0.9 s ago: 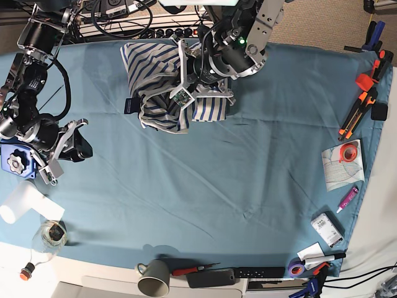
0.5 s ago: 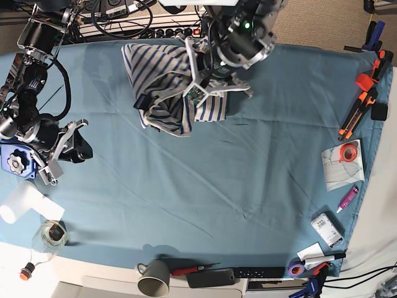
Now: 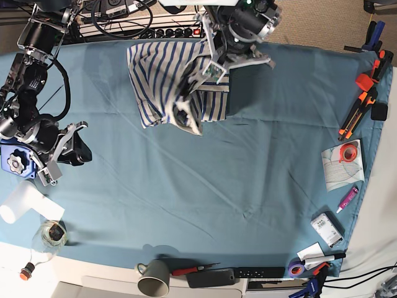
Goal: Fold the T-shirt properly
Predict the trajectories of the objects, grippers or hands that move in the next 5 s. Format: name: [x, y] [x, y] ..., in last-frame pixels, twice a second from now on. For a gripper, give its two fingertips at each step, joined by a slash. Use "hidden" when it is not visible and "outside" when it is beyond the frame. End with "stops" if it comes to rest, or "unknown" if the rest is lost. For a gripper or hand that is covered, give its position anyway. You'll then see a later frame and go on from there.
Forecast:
blue and white striped T-shirt: [178, 83] [187, 79] [201, 73] [204, 73] stops
robot's left gripper: [218, 59]/[217, 58] [248, 57]/[246, 56] [283, 72]/[272, 70] [285, 84]/[274, 82] [282, 84]/[267, 81] [289, 95]/[274, 93] [257, 83]/[243, 77] [264, 102]/[249, 97] [196, 85]/[182, 75] [192, 90]/[180, 80] [184, 100]/[173, 91]

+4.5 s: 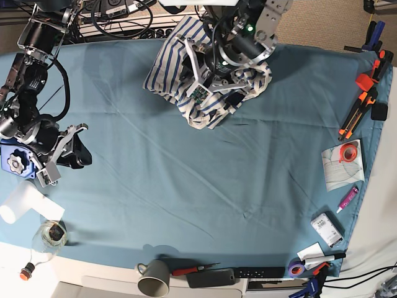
robot's left gripper: [192, 90]/[180, 80] [184, 100]/[173, 91] [186, 106]/[174, 97] [223, 124]/[208, 116] [298, 122]/[283, 118] [319, 101]/[305, 97] [319, 80]/[305, 76] [319, 48]/[305, 44] [317, 19]/[304, 16] [311, 4]/[299, 1] outside
robot's right gripper: [90, 154]/[84, 158] [90, 154]/[84, 158] [90, 154]/[84, 158] [90, 151]/[83, 154] [92, 135]/[86, 138] [84, 116]/[78, 119] [91, 90]/[84, 93] [97, 47]/[90, 50] [96, 7]/[89, 10] outside outside/[127, 1]

